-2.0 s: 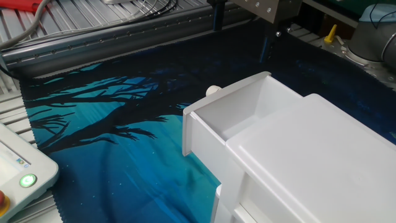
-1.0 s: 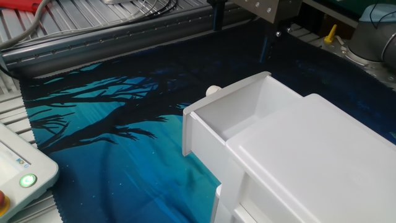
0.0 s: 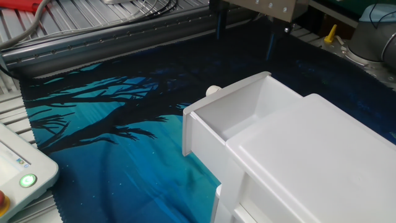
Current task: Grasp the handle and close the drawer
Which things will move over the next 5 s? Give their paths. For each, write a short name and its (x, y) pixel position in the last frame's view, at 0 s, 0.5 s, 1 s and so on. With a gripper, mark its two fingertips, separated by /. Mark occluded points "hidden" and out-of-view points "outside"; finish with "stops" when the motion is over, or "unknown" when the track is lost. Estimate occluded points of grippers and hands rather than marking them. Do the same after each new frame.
Schunk two-finger gripper: (220, 39)/(270, 59) (229, 43)/(264, 57) (236, 45)/(257, 53) (238, 45)/(250, 49) (229, 40)/(256, 51) (220, 37)/(259, 50) (220, 31)/(263, 40) (220, 39)/(265, 39) (213, 42)/(256, 39) (212, 42)/(256, 40) (209, 42)/(252, 41)

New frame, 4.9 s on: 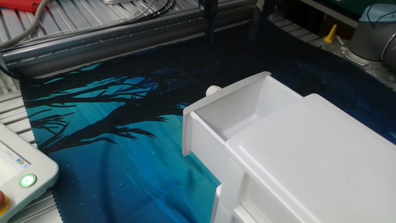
Schunk two-finger gripper: (210, 43)/(253, 42) (206, 41)/(248, 40) (203, 40)/(244, 38) (200, 41)/(240, 38) (201, 43)/(241, 39) (204, 43)/(244, 38) (207, 43)/(245, 37) (204, 49)/(243, 40) (200, 55)/(239, 43) (191, 56)/(227, 44) (176, 51)/(214, 40)

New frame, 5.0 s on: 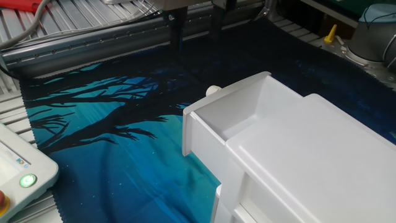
Schunk two-finger gripper: (176, 51)/(214, 40) (176, 60)/(215, 48) (177, 69)/(219, 57) (180, 77)/(223, 64) (182, 75)/(224, 62) (184, 74)/(226, 61) (192, 77)/(233, 63) (199, 81)/(239, 65) (196, 79)/(236, 64) (193, 82)/(234, 67) (195, 91)/(234, 75)

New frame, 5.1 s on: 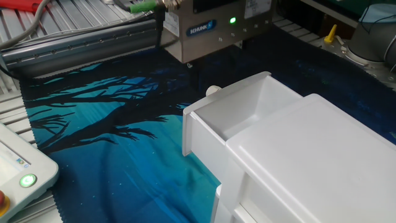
Schunk two-finger gripper: (195, 93)/(235, 77) (193, 97)/(232, 81) (191, 101)/(230, 85) (189, 104)/(228, 88) (189, 104)/(225, 90) (195, 105)/(222, 93) (200, 105)/(221, 95) (205, 104)/(222, 95) (207, 104)/(223, 95) stops

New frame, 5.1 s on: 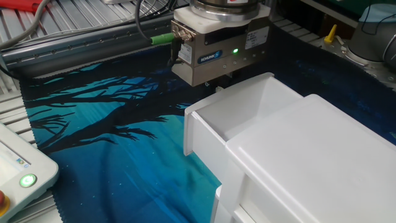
white plastic drawer with round knob: (260, 134) (260, 134) (260, 135) (263, 137) (266, 140) (270, 143) (275, 147) (280, 151) (285, 155) (290, 159) (295, 162)
Schunk two-finger gripper: (210, 103)/(225, 95) (210, 103)/(225, 95) (211, 104)/(225, 96) (214, 106)/(228, 98) (216, 107)/(231, 99) (219, 110)/(235, 102) (223, 113)/(239, 105) (227, 117)/(244, 109) (231, 121)/(248, 112) (235, 125)/(253, 116) (238, 128)/(257, 119)

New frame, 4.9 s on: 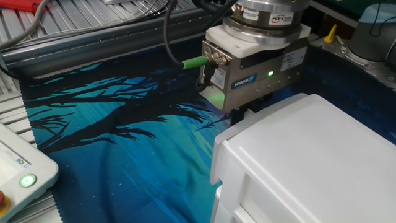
white plastic drawer with round knob: (294, 162) (298, 164) (302, 167) (302, 167) (300, 166) stops
Schunk two-finger gripper: (238, 128)/(256, 118) (241, 130)/(260, 120) (244, 133)/(264, 123) (244, 132)/(263, 123) (240, 133)/(264, 122) (227, 136)/(271, 116) (221, 134)/(269, 114) (215, 130)/(266, 110) (214, 125)/(265, 105) (213, 121)/(267, 107) (205, 106)/(267, 106)

